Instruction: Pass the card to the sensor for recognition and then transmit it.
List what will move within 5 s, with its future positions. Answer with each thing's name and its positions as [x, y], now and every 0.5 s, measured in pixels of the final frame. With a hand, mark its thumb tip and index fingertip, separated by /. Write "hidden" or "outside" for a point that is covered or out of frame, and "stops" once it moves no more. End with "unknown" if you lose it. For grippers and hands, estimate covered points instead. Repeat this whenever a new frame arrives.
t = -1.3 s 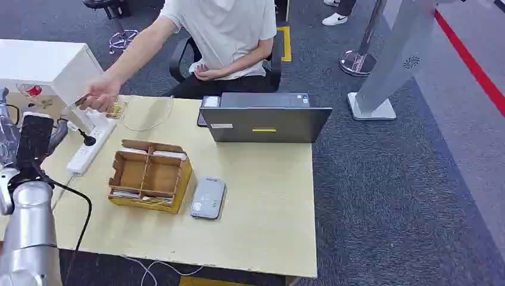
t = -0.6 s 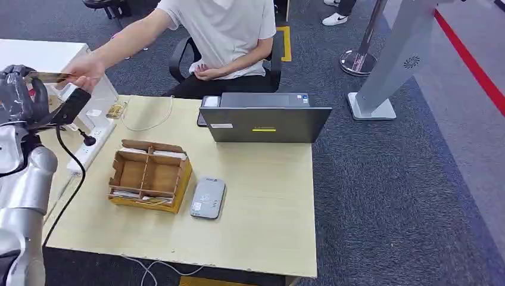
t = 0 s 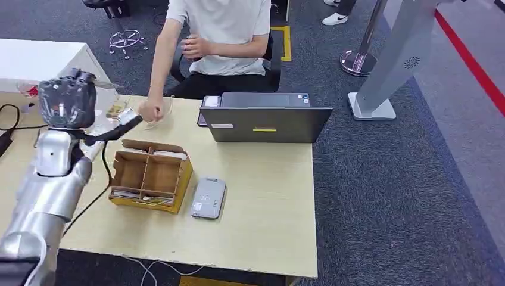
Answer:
gold card: [105, 85] [160, 129] [205, 166] [205, 174] hidden hidden hidden [178, 126] [183, 127] stops
robot hand: [89, 85]/[92, 77] [151, 127]/[155, 119] [200, 163]/[205, 154] [197, 164]/[202, 155] [183, 135]/[188, 124] [177, 148]/[183, 129] [174, 172]/[179, 144] [170, 196]/[176, 159] [158, 214]/[162, 174] [149, 227]/[152, 184] [155, 218]/[159, 176]
human hand on the left: [142, 116]/[148, 120] [163, 115]/[163, 120] [179, 114]/[175, 120] [179, 114]/[174, 120] [172, 113]/[167, 119] [173, 114]/[166, 121] [174, 114]/[167, 125] [176, 115]/[168, 128] [165, 64]/[164, 74] [153, 19]/[158, 27] [145, 2]/[151, 9]
human hand on the right: [189, 36]/[181, 42] [186, 20]/[176, 25] [182, 13]/[171, 17] [175, 31]/[167, 37] [180, 18]/[169, 22] [179, 22]/[167, 26] [177, 30]/[164, 35] [175, 38]/[160, 43] [175, 39]/[165, 44] [175, 38]/[169, 43] [173, 30]/[168, 35]

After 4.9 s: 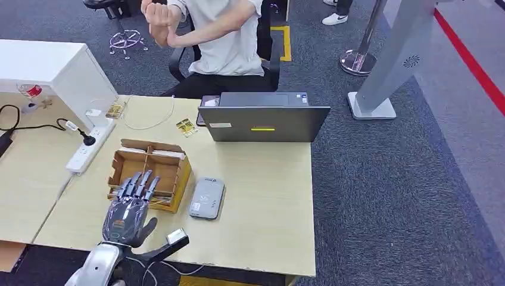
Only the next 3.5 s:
gold card: [151, 201] [151, 201] [151, 201] [151, 201] [151, 198] [151, 194] [107, 98] [74, 58]
wooden desk organizer: [150, 176] [150, 176] [150, 176] [150, 176] [147, 181] [144, 185] stops
robot hand: [154, 220]/[158, 178] [160, 213]/[162, 171] [152, 211]/[150, 168] [153, 210]/[152, 184] [150, 203]/[151, 185] [148, 195]/[149, 186] [102, 99]/[103, 88] [70, 61]/[70, 45]
human hand on the left: [145, 2]/[151, 9] outside outside outside outside [192, 3]/[185, 1] [166, 31]/[161, 37] [107, 51]/[102, 61]
human hand on the right: [173, 32]/[167, 36] [174, 24]/[170, 30] [182, 13]/[177, 15] [189, 2]/[182, 4] [192, 10]/[184, 13] [194, 18]/[186, 21] [185, 24]/[174, 27] [178, 20]/[165, 22]

